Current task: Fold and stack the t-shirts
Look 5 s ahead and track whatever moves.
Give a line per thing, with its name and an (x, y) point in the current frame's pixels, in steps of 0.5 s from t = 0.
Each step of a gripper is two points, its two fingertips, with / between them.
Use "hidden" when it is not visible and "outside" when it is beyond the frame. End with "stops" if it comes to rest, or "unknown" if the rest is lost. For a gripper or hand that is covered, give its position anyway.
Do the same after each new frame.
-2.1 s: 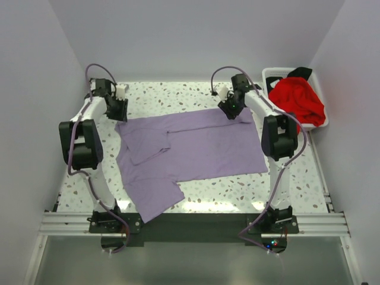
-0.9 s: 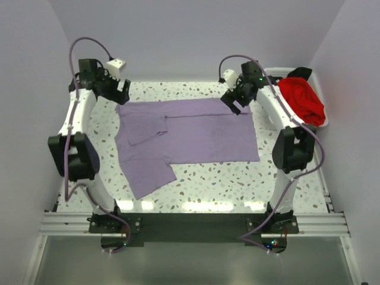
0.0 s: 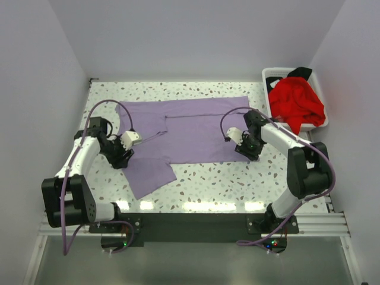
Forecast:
purple t-shirt: (180, 138) (180, 138) (180, 138) (180, 138) (181, 139) (181, 140) (182, 133) (182, 132) stops
robot's left gripper: (122, 158)/(127, 166) (122, 158)/(127, 166) (123, 160)/(126, 168) (127, 168)/(129, 176) (126, 175)/(126, 175) (116, 161)/(116, 161) (118, 137)/(118, 137) (123, 132)/(123, 132) (122, 129)/(122, 129) (122, 125)/(122, 125) (123, 126)/(123, 126)
robot's right gripper: (251, 160)/(253, 153) (252, 163)/(253, 158) (253, 158)/(253, 158) (253, 157)/(253, 157) (253, 159)/(253, 159) (258, 160)/(258, 160) (252, 143)/(253, 143) (251, 137)/(251, 137) (250, 131)/(250, 131) stops

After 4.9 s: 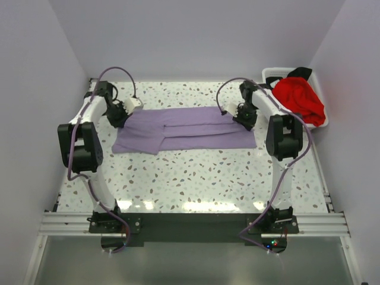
robot's left gripper: (123, 126)/(123, 126) (125, 123)/(125, 123) (124, 121)/(126, 124) (101, 128)/(109, 134) (109, 143)/(117, 148) (114, 151)/(114, 151) (110, 156)/(114, 158) (111, 143)/(116, 145) (116, 152)/(122, 152) (118, 154)/(121, 154) (116, 150)/(120, 150)
robot's right gripper: (249, 130)/(249, 130) (249, 130)/(249, 130) (249, 132)/(250, 127) (251, 135)/(257, 130) (250, 147)/(257, 144) (255, 147)/(255, 147) (256, 150)/(262, 146) (207, 135)/(214, 132) (166, 155)/(173, 154) (156, 161)/(162, 162) (157, 161)/(158, 161)

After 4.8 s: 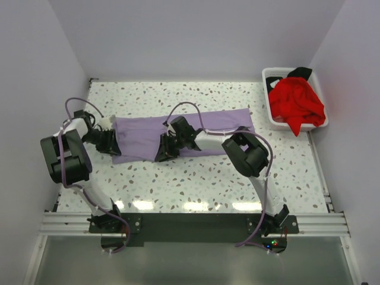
robot's left gripper: (118, 153)/(121, 153) (116, 147)/(120, 146) (119, 154)/(124, 153) (118, 155)/(124, 154) (120, 152)/(121, 152) (120, 132)/(120, 132) (128, 120)/(128, 120) (128, 121)/(128, 121) (122, 129)/(122, 129) (119, 128)/(123, 128) (132, 128)/(134, 128)
robot's right gripper: (155, 161)/(159, 161) (158, 161)/(158, 161) (158, 161)/(158, 161) (158, 161)/(158, 161) (158, 161)/(158, 161) (158, 147)/(158, 147) (162, 136)/(162, 136) (162, 136)/(162, 136) (162, 145)/(162, 145) (166, 144)/(170, 144) (168, 130)/(170, 130)

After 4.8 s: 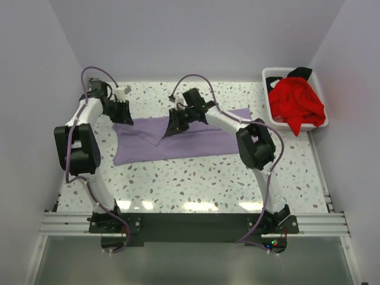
purple t-shirt: (184, 136) (184, 133) (181, 128) (185, 132) (187, 156) (186, 154) (184, 150) (181, 156) (181, 158) (179, 150) (183, 142)
robot's left gripper: (131, 123)/(133, 124) (130, 131)/(133, 131) (127, 103)/(133, 104) (124, 109)/(130, 111) (129, 132)/(135, 133) (143, 124)/(147, 125) (158, 102)/(164, 104) (151, 104)/(159, 107) (156, 124)/(160, 125) (158, 120)/(161, 121) (161, 110)/(164, 111)
robot's right gripper: (166, 135)/(167, 135) (201, 124)/(203, 123) (227, 123)/(229, 121) (238, 136)/(238, 135) (226, 179)/(227, 177) (222, 166)/(223, 165) (220, 179)/(221, 177) (203, 201)/(203, 198) (186, 139)/(187, 138) (191, 125)/(192, 124) (194, 112)/(196, 112)

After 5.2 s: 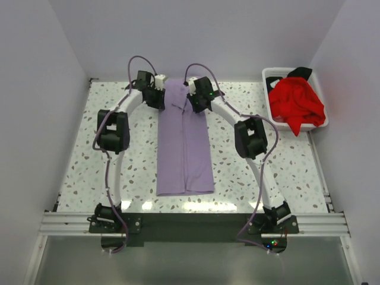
purple t-shirt: (184, 138) (183, 137) (183, 137) (183, 137) (183, 137) (183, 137) (182, 137) (181, 132) (181, 124) (181, 119) (181, 117)
robot's left gripper: (161, 107)/(164, 108) (156, 102)/(169, 108) (142, 85)/(157, 107) (150, 171)/(152, 185) (160, 185)/(156, 198) (166, 184)/(162, 195) (163, 190)/(163, 190) (162, 175)/(162, 176) (164, 142)/(164, 143) (166, 119)/(166, 119) (165, 116)/(165, 117)
robot's right gripper: (194, 110)/(196, 109) (192, 111)/(202, 105) (198, 91)/(212, 71) (209, 193)/(208, 181) (207, 196)/(205, 186) (206, 194)/(204, 187) (205, 191)/(205, 190) (203, 182)/(203, 182) (196, 144)/(196, 144) (196, 125)/(196, 125) (197, 123)/(197, 123)

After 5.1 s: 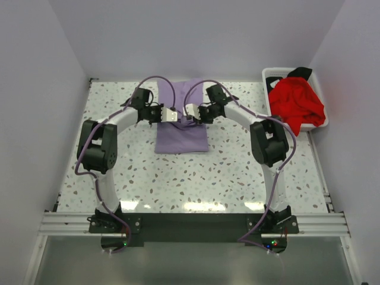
purple t-shirt: (181, 117) (181, 116) (181, 116) (181, 116) (181, 116) (181, 117) (180, 117) (179, 118) (179, 117) (180, 119) (184, 135)
robot's left gripper: (165, 116)/(165, 117) (164, 116)/(164, 117) (164, 115)/(164, 116) (159, 105)/(161, 117) (160, 128)/(165, 134) (160, 147)/(166, 147) (149, 138)/(155, 144) (155, 148)/(156, 159) (157, 151)/(157, 153) (158, 142)/(158, 142) (156, 139)/(156, 139)
robot's right gripper: (197, 122)/(197, 122) (197, 120)/(197, 120) (197, 118)/(197, 118) (199, 120)/(200, 110) (195, 127)/(196, 125) (198, 147)/(200, 146) (205, 146)/(209, 140) (195, 161)/(195, 151) (197, 157)/(197, 154) (198, 146)/(198, 146) (203, 143)/(203, 143)

